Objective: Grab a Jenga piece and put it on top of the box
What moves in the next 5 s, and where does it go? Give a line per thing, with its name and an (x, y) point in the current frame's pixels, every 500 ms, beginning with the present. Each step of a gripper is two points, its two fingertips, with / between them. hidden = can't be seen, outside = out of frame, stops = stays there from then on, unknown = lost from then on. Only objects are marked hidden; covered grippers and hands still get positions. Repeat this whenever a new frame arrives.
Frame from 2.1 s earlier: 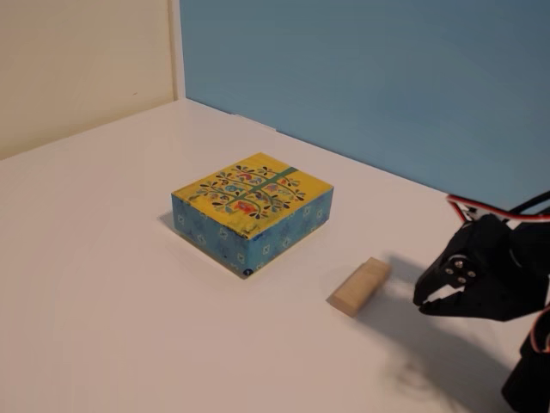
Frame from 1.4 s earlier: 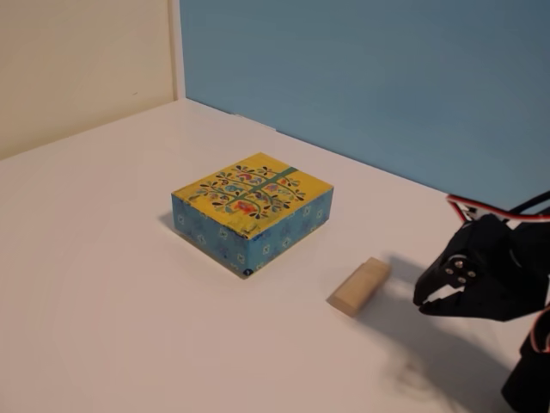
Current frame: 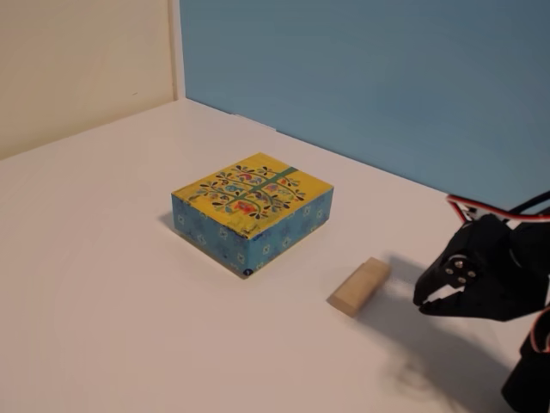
gripper: (421, 310)/(421, 310) (421, 310)/(421, 310) (421, 310)/(421, 310) (421, 310)/(421, 310) (421, 310)/(421, 310) (421, 310)/(421, 310) (421, 310)/(421, 310) (409, 283)/(409, 283) (405, 278)/(405, 278) (389, 277)/(389, 277) (364, 274)/(364, 274)

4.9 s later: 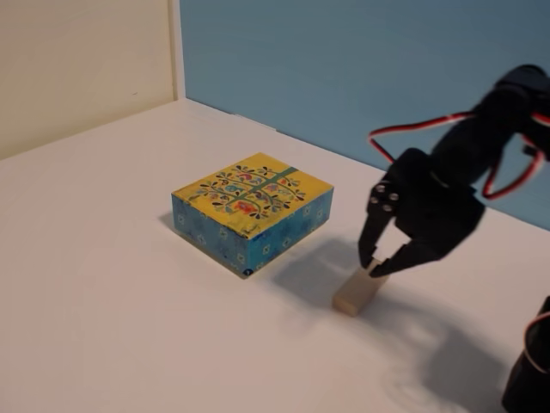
wooden Jenga block: (361, 286) (361, 286) (361, 286) (361, 286) (361, 286) (366, 289) (369, 291) (372, 283) (367, 250) (341, 228) (304, 215)
gripper: (369, 273)/(369, 273) (357, 275)/(357, 275) (362, 276)/(361, 275) (369, 287)/(339, 261) (377, 303)/(343, 278) (379, 316)/(348, 296) (373, 316)/(345, 297) (371, 314)/(355, 303) (368, 272)/(351, 261) (338, 249)/(321, 237) (302, 242)/(286, 229)

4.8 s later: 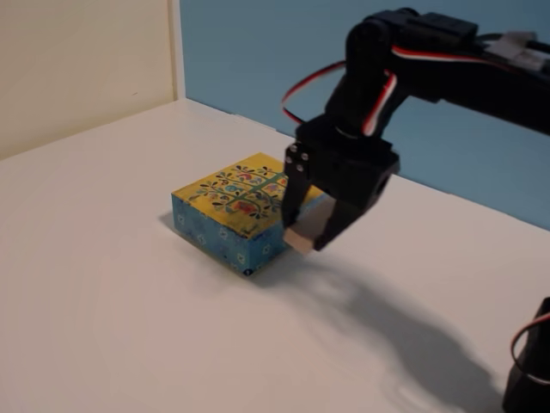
wooden Jenga block: (315, 223) (288, 202) (274, 194) (264, 190) (254, 186) (256, 188) (261, 191) (266, 194) stops
gripper: (315, 248)/(299, 236) (285, 226)/(269, 213) (264, 193)/(249, 179) (247, 207)/(233, 193) (242, 211)/(229, 198) (256, 198)/(245, 185) (265, 199)/(254, 187) (264, 198)/(249, 181) (271, 187)/(270, 186) (297, 180)/(297, 180) (334, 196)/(334, 196)

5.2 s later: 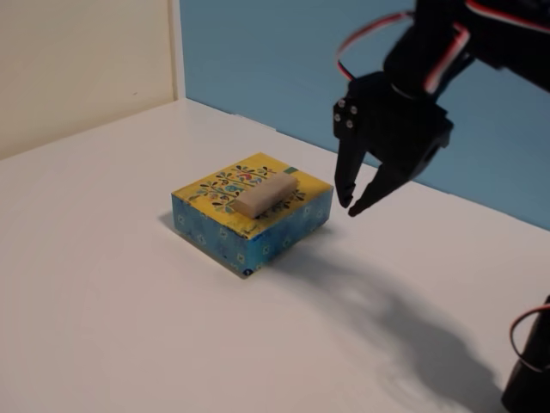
gripper: (348, 211)/(348, 211) (374, 248)/(374, 248) (394, 266)/(394, 266) (404, 282)/(404, 282) (410, 292)/(410, 292) (413, 311)/(413, 311) stops

